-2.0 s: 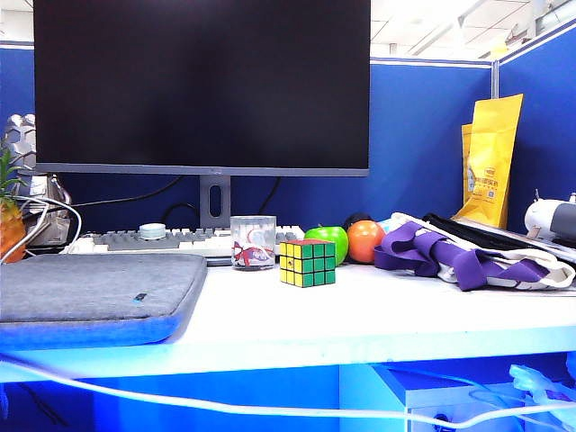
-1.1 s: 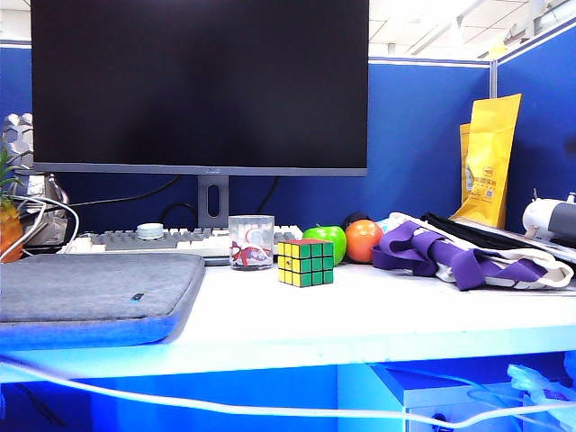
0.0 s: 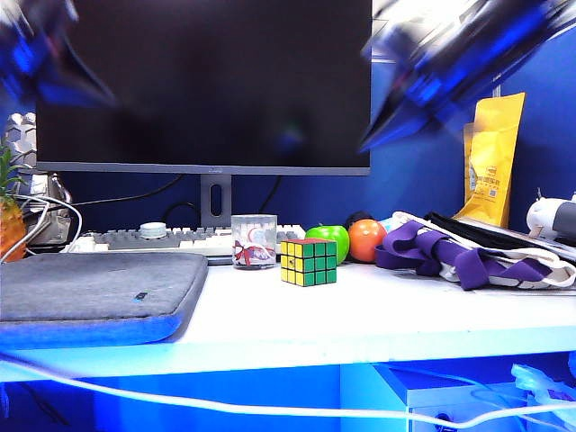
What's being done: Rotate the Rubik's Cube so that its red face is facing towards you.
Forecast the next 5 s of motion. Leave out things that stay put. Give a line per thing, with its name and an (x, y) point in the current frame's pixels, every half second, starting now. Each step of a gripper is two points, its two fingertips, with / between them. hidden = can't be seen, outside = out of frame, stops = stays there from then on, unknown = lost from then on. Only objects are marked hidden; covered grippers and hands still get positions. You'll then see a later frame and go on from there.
Rubik's cube: (307, 262) (307, 262) (307, 262) (307, 262) (313, 262) (340, 261) stops
robot's left gripper: (115, 102)/(115, 101) (227, 163)/(227, 163) (251, 219)/(251, 219) (282, 250)/(283, 250) (291, 253)/(291, 253) (325, 249)/(325, 249) (328, 243)/(328, 242) (326, 242)/(327, 242) (308, 246)/(309, 245) (317, 242)/(317, 242) (339, 250)/(339, 250)
robot's right gripper: (369, 143)/(369, 143) (349, 187)/(350, 187) (330, 235)/(330, 235) (274, 233)/(275, 233) (294, 287)/(294, 287) (327, 286)/(327, 286) (356, 274)/(357, 274) (386, 255)/(386, 255) (373, 259)/(373, 259) (362, 244)/(362, 244) (358, 239)/(358, 239)

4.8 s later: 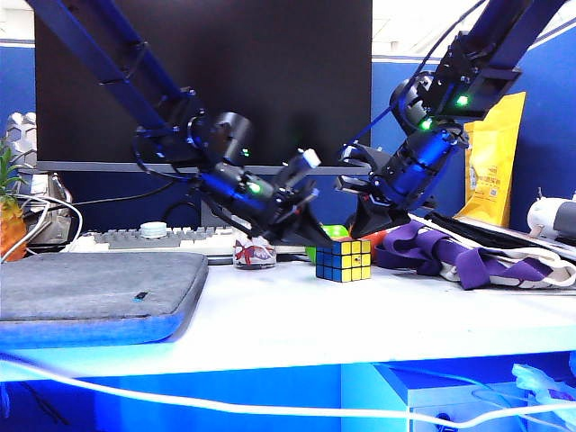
Rubik's cube: (343, 259) (342, 259) (342, 259) (342, 259) (351, 259) (356, 261) (328, 262) (311, 263) stops
robot's left gripper: (336, 246)/(336, 246) (317, 255)/(317, 255) (309, 238)/(309, 238) (317, 240)/(317, 240) (334, 243)/(334, 243) (349, 252)/(349, 252) (314, 250)/(314, 249) (277, 239)/(277, 239) (252, 140)/(252, 140) (223, 114)/(223, 114) (216, 108)/(216, 108)
robot's right gripper: (357, 239)/(357, 239) (356, 206)/(356, 206) (362, 224)/(362, 224) (368, 236)/(368, 236) (372, 254)/(372, 254) (380, 252)/(380, 252) (348, 257)/(348, 257) (338, 215)/(352, 219) (292, 155)/(340, 178) (296, 194)/(346, 210) (298, 229)/(349, 243)

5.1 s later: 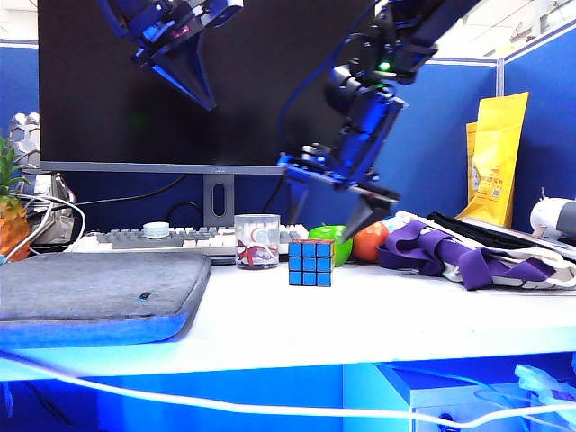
Rubik's cube: (311, 263) (298, 263) (288, 261) (326, 133) hidden hidden hidden (313, 47) (344, 141) (365, 212) (375, 244)
robot's left gripper: (215, 109)/(215, 109) (214, 111)/(214, 111) (214, 111)/(214, 111) (175, 89)/(175, 89) outside outside outside outside outside (184, 0)/(184, 0) outside
robot's right gripper: (292, 229)/(343, 244) (269, 251)/(321, 265) (274, 248)/(308, 257) (308, 121)/(339, 134) outside outside outside outside/(327, 20) (331, 112)/(356, 147) (353, 203)/(392, 220) (365, 252)/(408, 262)

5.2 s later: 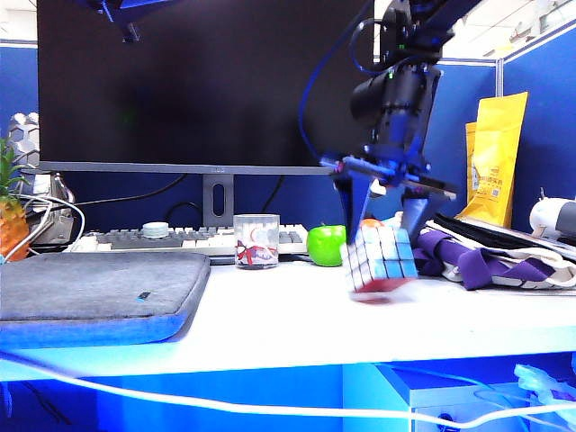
Rubik's cube: (379, 258) (376, 268) (373, 268) (373, 268) (376, 268) (381, 248) (371, 196) (344, 161) (330, 204) (306, 245) (311, 258)
robot's right gripper: (359, 247)/(401, 256) (340, 261)/(379, 270) (348, 233)/(404, 235) (361, 251)/(416, 249) (362, 268)/(414, 265) (374, 268)/(409, 266) (370, 199)/(408, 202) (328, 127)/(361, 132) (325, 222)/(359, 226) (292, 249)/(325, 253) (295, 257)/(328, 262)

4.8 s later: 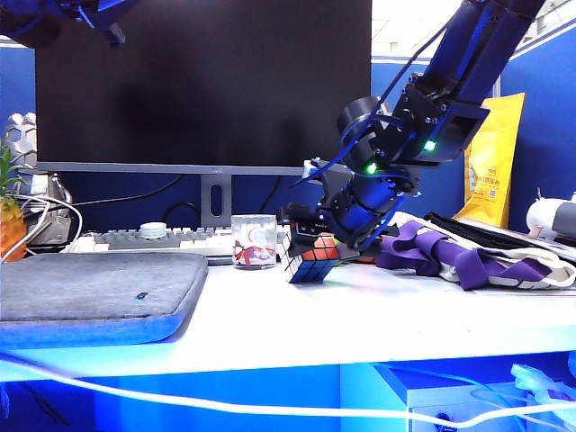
Rubik's cube: (310, 256) (314, 262) (316, 265) (316, 265) (308, 265) (303, 265) (306, 249) (315, 148) (343, 7) (367, 28) (344, 210)
robot's right gripper: (296, 258)/(329, 262) (288, 246)/(337, 260) (302, 189)/(351, 199) (301, 221)/(352, 234) (283, 241)/(333, 252) (274, 258)/(310, 264) (284, 248)/(317, 252) (294, 141)/(325, 143) outside outside/(398, 10) (319, 191)/(358, 196)

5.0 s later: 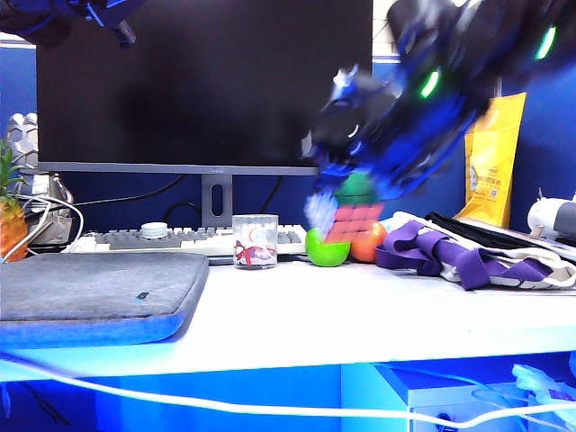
Rubik's cube: (345, 207) (332, 247) (324, 262) (316, 266) (314, 267) (314, 267) (314, 267) (313, 267) (304, 267) (300, 247) (301, 155)
robot's left gripper: outside outside outside outside outside outside outside (168, 107)/(168, 107) (161, 145)/(161, 145) (162, 143)/(162, 143) (169, 129)/(169, 129)
robot's right gripper: (322, 186)/(361, 192) (312, 229)/(350, 234) (305, 246)/(341, 251) (293, 249)/(347, 261) (285, 229)/(336, 236) (296, 195)/(344, 211) (297, 228)/(348, 244) (286, 254)/(338, 266) (286, 255)/(319, 262) (277, 241)/(309, 248) (281, 142)/(312, 146)

